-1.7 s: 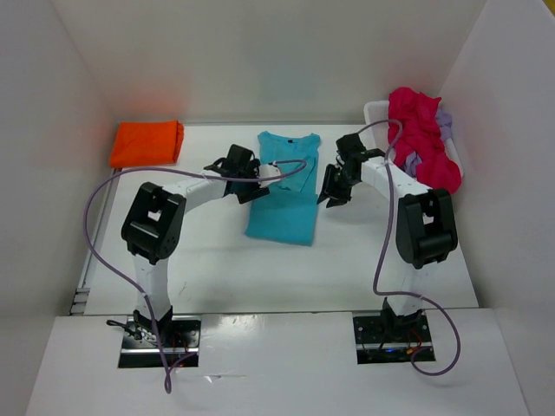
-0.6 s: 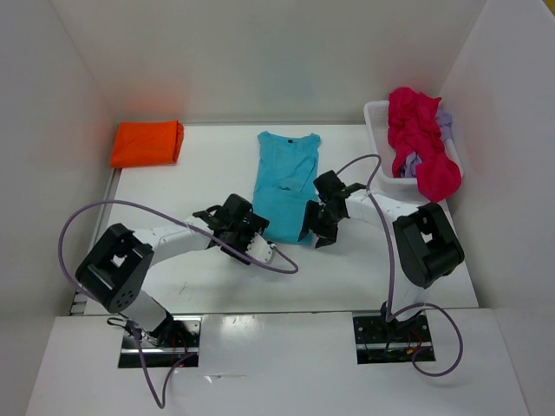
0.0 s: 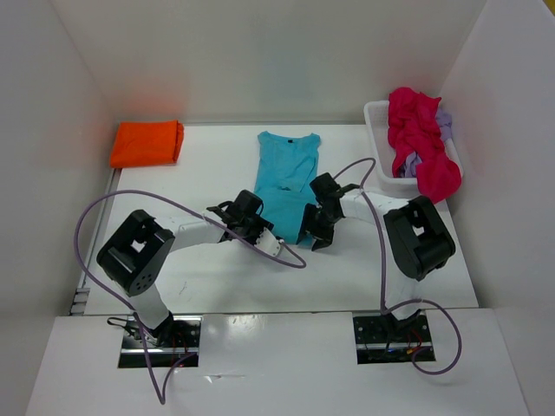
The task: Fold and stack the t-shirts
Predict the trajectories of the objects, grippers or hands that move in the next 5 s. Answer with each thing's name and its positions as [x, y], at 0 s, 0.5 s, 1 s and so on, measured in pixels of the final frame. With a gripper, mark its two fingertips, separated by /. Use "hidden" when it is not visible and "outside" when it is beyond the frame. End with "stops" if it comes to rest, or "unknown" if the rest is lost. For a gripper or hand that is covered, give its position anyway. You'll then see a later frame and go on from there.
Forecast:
teal t-shirt: [284, 188] [279, 190] [272, 204] [264, 227] [258, 240] [259, 233] [263, 225] [263, 225] [263, 225] [263, 223] [263, 216]
robot's left gripper: [256, 221]/[252, 230] [253, 230]/[253, 230] [245, 257]/[245, 257] [233, 277]/[233, 277] [227, 245]/[227, 245] [233, 218]/[233, 218] [234, 193]/[242, 203] [236, 179]/[247, 192] [240, 192]/[246, 199] [241, 201]/[241, 201] [236, 183]/[236, 183]
robot's right gripper: [298, 243]/[311, 248] [301, 244]/[301, 244] [300, 263]/[300, 263] [294, 294]/[294, 294] [290, 256]/[290, 256] [289, 229]/[289, 229] [297, 208]/[304, 212] [289, 202]/[301, 206] [295, 213]/[305, 215] [296, 220]/[296, 220] [293, 206]/[293, 206]

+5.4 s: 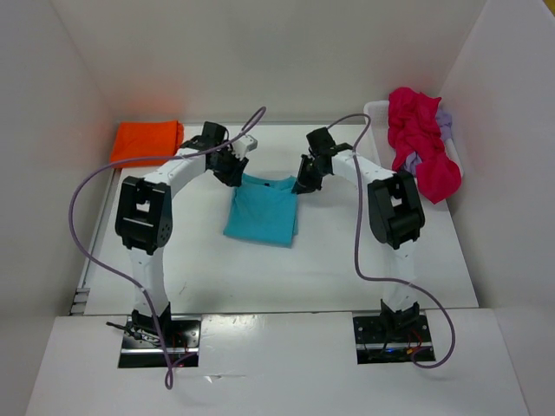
teal t-shirt: [263, 211] [263, 211] [264, 211] [264, 211] [262, 209] [258, 206] [254, 202] [252, 201] [252, 201] [250, 201] [247, 205]
robot's left gripper: [235, 179]/[240, 184] [201, 164]/[216, 175] [221, 229]/[231, 238] [229, 241]/[232, 242] [233, 242]/[233, 242] [219, 236]/[226, 242] [214, 174]/[226, 182] [223, 178]/[237, 184] [233, 181]/[241, 185] [235, 178]/[235, 178] [219, 186]/[219, 186]
robot's right gripper: [294, 191]/[297, 192] [278, 152]/[289, 154] [240, 188]/[250, 186] [245, 190]/[245, 190] [235, 173]/[235, 173] [234, 170]/[256, 172] [263, 117]/[293, 120] [273, 214]/[297, 211] [278, 218]/[298, 218] [284, 227]/[285, 227] [279, 230]/[283, 230]

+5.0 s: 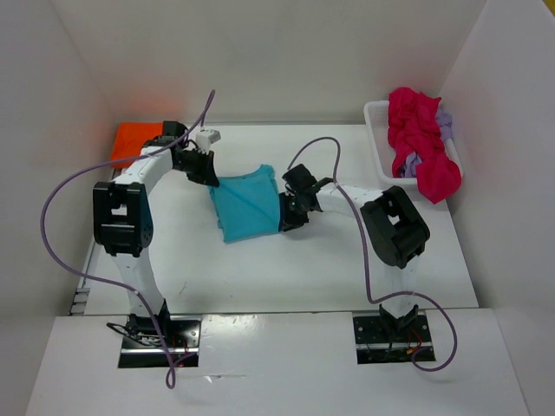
teal t-shirt: [247, 205] [247, 205] [247, 205] [250, 205] [250, 201] [214, 172] [187, 154] [168, 146] [154, 140] [151, 142] [148, 143]
robot's left gripper: [219, 185]/[219, 185] [202, 181]/[219, 186] [209, 205]/[225, 208] [226, 210]/[239, 209] [230, 210]/[230, 210] [190, 157]/[190, 157] [163, 138]/[163, 138] [134, 129]/[134, 129] [111, 125]/[128, 133] [95, 128]/[121, 136] [109, 98]/[136, 110]
robot's right gripper: [280, 229]/[283, 229] [277, 228]/[288, 227] [279, 227]/[292, 226] [281, 221]/[296, 221] [289, 215]/[304, 215] [295, 208]/[311, 208] [297, 209]/[313, 209] [298, 210]/[314, 210] [295, 209]/[311, 208] [293, 210]/[310, 210] [324, 149]/[354, 153]

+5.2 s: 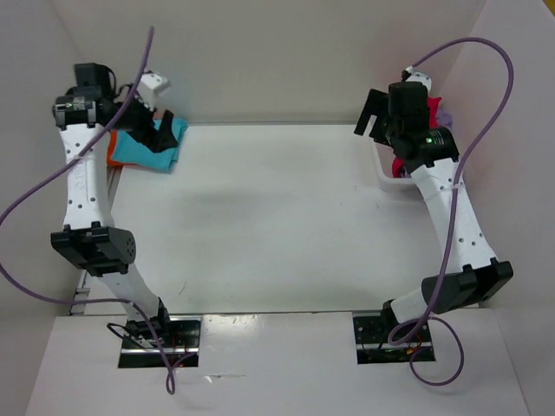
crimson t-shirt: [421, 144] [421, 144] [421, 144] [421, 144] [421, 144] [421, 144] [420, 143] [416, 141] [413, 140] [395, 136] [357, 131]
robot's left gripper: [155, 125]/[176, 143] [159, 128]/[181, 135] [144, 123]/[166, 125] [131, 141]/[151, 140] [128, 117]/[150, 118] [208, 102]/[225, 116] [254, 131]/[267, 147] [253, 141]/[266, 155] [252, 135]/[265, 152] [238, 145]/[254, 162] [229, 154]/[246, 171]
robot's right gripper: [361, 125]/[392, 134] [365, 155]/[379, 159] [374, 165]/[381, 166] [371, 166]/[379, 167] [378, 139]/[400, 144] [419, 136]/[436, 146] [418, 146]/[418, 146] [424, 100]/[424, 100] [435, 91]/[435, 91] [438, 81]/[438, 81] [429, 80]/[429, 80]

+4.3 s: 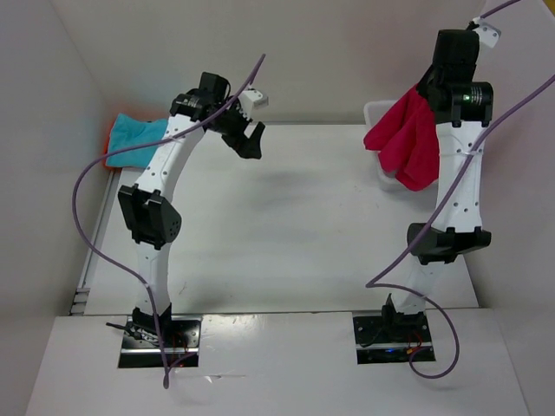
crimson t-shirt: [411, 139] [373, 134] [335, 128] [287, 204] [271, 231] [269, 228] [258, 202] [276, 210] [277, 209] [274, 210] [264, 220]
robot's left gripper: [247, 140]/[261, 156] [233, 151]/[250, 169] [206, 144]/[227, 161] [164, 133]/[190, 146] [185, 192]/[205, 208] [178, 206]/[198, 222] [169, 198]/[192, 213] [165, 192]/[189, 207] [114, 201]/[144, 200] [125, 195]/[153, 194] [135, 168]/[162, 173]
robot's right gripper: [434, 86]/[434, 86] [448, 81]/[448, 81] [322, 88]/[322, 88] [302, 133]/[319, 131] [294, 194]/[317, 192] [306, 249]/[306, 249] [282, 159]/[282, 159] [266, 163]/[295, 159] [195, 247]/[215, 229] [211, 237]/[211, 237] [234, 116]/[234, 116]

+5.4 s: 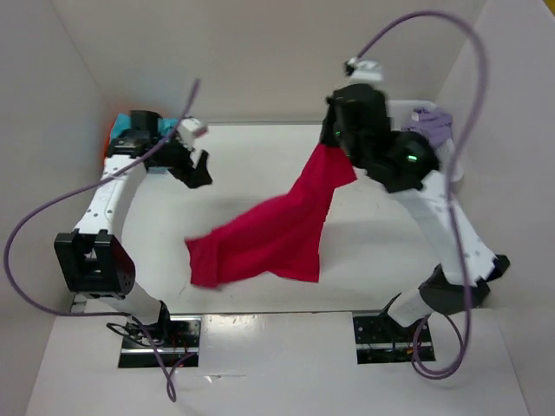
crimson t-shirt: [274, 232] [269, 224] [263, 215] [263, 195] [265, 179] [265, 178] [265, 177] [276, 172] [270, 184] [265, 196] [264, 198]
robot's left gripper: [196, 165]/[213, 181] [227, 221]/[233, 245] [227, 255]/[228, 262] [222, 167]/[226, 174] [215, 167]/[229, 190] [223, 210]/[232, 228] [234, 213]/[240, 224] [216, 191]/[216, 191] [180, 167]/[180, 167] [200, 229]/[205, 244] [204, 242]/[211, 258]
robot's right gripper: [326, 121]/[326, 121] [322, 159]/[322, 159] [325, 171]/[325, 171] [330, 192]/[330, 192] [323, 197]/[323, 197] [324, 195]/[324, 195] [327, 193]/[327, 193] [361, 165]/[361, 165] [354, 161]/[354, 161] [347, 166]/[347, 166] [347, 171]/[347, 171]

